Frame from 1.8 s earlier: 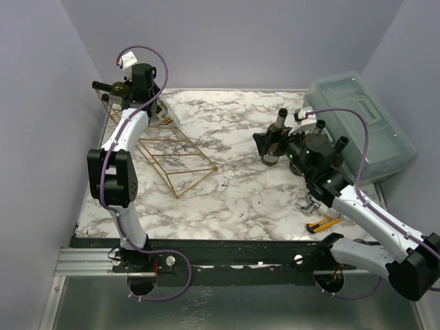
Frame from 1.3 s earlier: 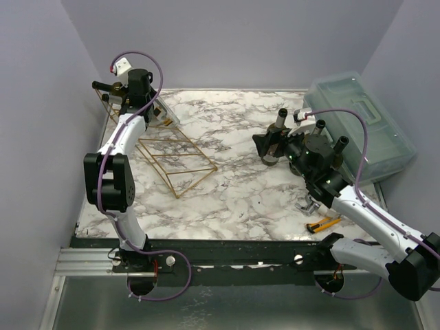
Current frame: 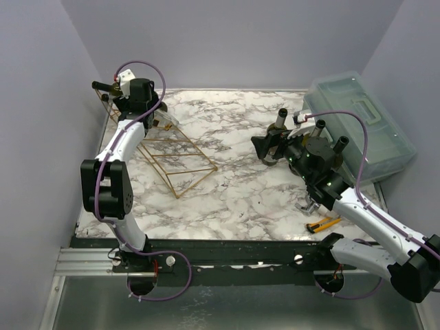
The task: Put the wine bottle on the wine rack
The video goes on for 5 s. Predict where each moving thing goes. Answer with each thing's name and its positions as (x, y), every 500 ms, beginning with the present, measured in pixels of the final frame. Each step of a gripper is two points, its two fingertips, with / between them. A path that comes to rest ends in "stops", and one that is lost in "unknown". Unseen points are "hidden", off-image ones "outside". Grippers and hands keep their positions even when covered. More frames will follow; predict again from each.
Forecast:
dark wine bottle with brown and white label: (275, 140) (275, 140) (275, 140) (275, 140) (275, 140) (275, 140) (275, 140) (275, 140) (275, 139) (271, 140) (259, 138)
robot's left gripper: (130, 111)/(149, 101) (115, 110)/(138, 101) (108, 104)/(133, 94) (139, 95)/(164, 88) (204, 117)/(226, 120) (241, 125)/(264, 134) (259, 113)/(282, 122) (268, 111)/(290, 121) (276, 111)/(289, 117) (278, 112)/(284, 115) (261, 115)/(268, 118)
robot's right gripper: (253, 137)/(275, 131) (251, 138)/(273, 132) (252, 135)/(274, 129) (263, 132)/(287, 128) (280, 134)/(307, 133) (301, 133)/(329, 134) (311, 143)/(339, 142) (304, 153)/(330, 149) (306, 156)/(333, 153) (310, 154)/(337, 153) (304, 154)/(331, 153)

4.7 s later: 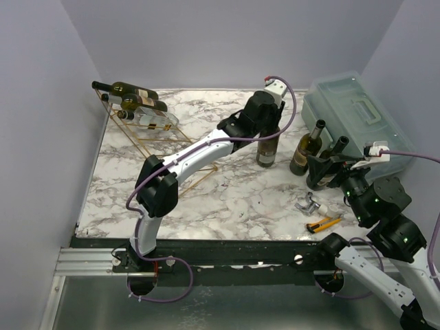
dark wine bottle with brown and white label: (269, 140) (252, 136) (220, 125) hidden (171, 106) (173, 106) (174, 112) (173, 116) (170, 119) (167, 122) (164, 125)
robot's left gripper: (273, 114)/(280, 117) (255, 110)/(263, 113) (223, 97)/(232, 100) (171, 74)/(180, 75) (158, 64)/(166, 62) (150, 70)/(157, 67) (154, 80)/(161, 77) (150, 87)/(156, 83) (145, 95)/(150, 90) (143, 102)/(149, 97) (142, 105)/(148, 100)
robot's right gripper: (309, 155)/(336, 153) (299, 152)/(326, 151) (272, 157)/(294, 148) (255, 160)/(274, 146) (241, 161)/(258, 148) (234, 164)/(248, 150) (234, 165)/(248, 151) (234, 166)/(248, 152) (232, 169)/(246, 154) (230, 172)/(244, 156) (231, 172)/(244, 157)

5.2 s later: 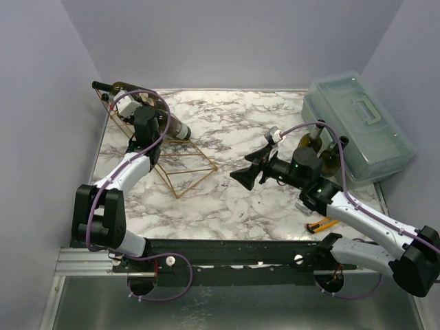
dark wine bottle with brown and white label: (163, 126) (162, 128) (161, 131) (159, 134) stops
robot's left gripper: (142, 108)/(147, 103) (140, 113)/(145, 108) (139, 124)/(149, 115) (134, 125)/(152, 111) (123, 128)/(144, 114) (115, 125)/(138, 111) (143, 110)/(168, 103) (222, 121)/(243, 123) (280, 123)/(300, 138) (302, 122)/(321, 138) (309, 122)/(323, 132)
robot's right gripper: (231, 174)/(244, 158) (232, 174)/(245, 157) (232, 174)/(245, 157) (232, 174)/(245, 157) (232, 175)/(245, 158) (235, 166)/(251, 151) (257, 146)/(281, 138) (290, 138)/(316, 135) (332, 144)/(357, 139) (336, 153)/(361, 147) (336, 154)/(360, 147)

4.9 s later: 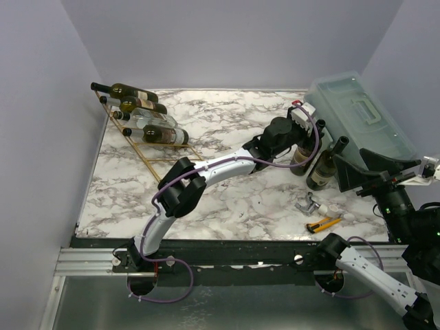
olive wine bottle with tan label: (307, 150) (305, 148) (270, 127) (209, 120) (181, 126) (176, 137) (174, 140) (172, 145) (171, 150) (170, 154) (168, 157)
robot's left gripper: (308, 122)/(323, 133) (313, 123)/(319, 127) (276, 99)/(283, 102) (186, 81)/(194, 80) (162, 96)/(169, 93) (158, 113)/(164, 111) (155, 120)/(161, 118) (155, 131)/(161, 129) (152, 137)/(163, 132) (148, 141)/(164, 133) (137, 143)/(155, 133)
robot's right gripper: (336, 154)/(360, 147) (335, 153)/(360, 147) (314, 149)/(339, 143) (275, 148)/(297, 140) (256, 147)/(276, 138) (252, 147)/(271, 138) (248, 148)/(266, 139) (247, 150)/(264, 141) (248, 151)/(264, 143) stops

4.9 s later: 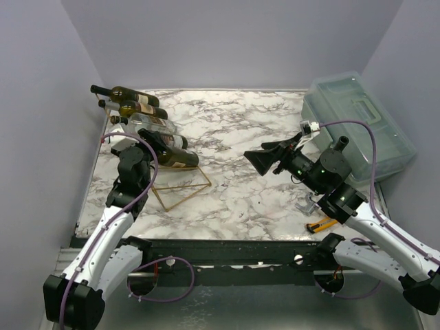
dark green wine bottle with crest label: (326, 166) (326, 166) (326, 166) (326, 166) (326, 166) (326, 166) (325, 165) (311, 158) (264, 159) (223, 154) (204, 160)
robot's left gripper: (140, 142)/(157, 131) (131, 145)/(149, 134) (118, 147)/(136, 133) (108, 135)/(133, 118) (127, 121)/(155, 113) (139, 119)/(168, 117) (140, 117)/(169, 116) (142, 115)/(172, 115) (128, 113)/(159, 110) (112, 118)/(144, 113) (107, 122)/(140, 116)
robot's right gripper: (246, 152)/(261, 144) (246, 152)/(261, 144) (247, 151)/(263, 144) (270, 136)/(296, 131) (312, 131)/(345, 136) (334, 129)/(364, 138) (329, 137)/(347, 141) (316, 135)/(324, 136) (265, 137)/(273, 134) (218, 134)/(225, 129) (196, 142)/(202, 136)

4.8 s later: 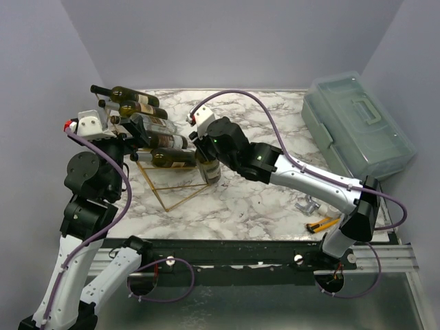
dark green wine bottle with crest label: (206, 159) (199, 160) (193, 162) hidden hidden hidden hidden (179, 175) stops
robot's left gripper: (108, 121)/(141, 115) (106, 123)/(139, 118) (97, 126)/(131, 119) (95, 127)/(129, 120) (95, 128)/(129, 121) (94, 131)/(128, 123) (92, 131)/(126, 123) (91, 131)/(125, 122) (88, 129)/(122, 119) (95, 125)/(129, 117) (100, 117)/(135, 111)
robot's right gripper: (198, 142)/(204, 136) (190, 141)/(196, 134) (182, 150)/(188, 143) (172, 156)/(178, 149) (164, 163)/(169, 155) (162, 164)/(167, 157) (156, 172)/(166, 157) (154, 177)/(166, 158) (148, 179)/(161, 158) (165, 171)/(186, 146) (245, 136)/(279, 121)

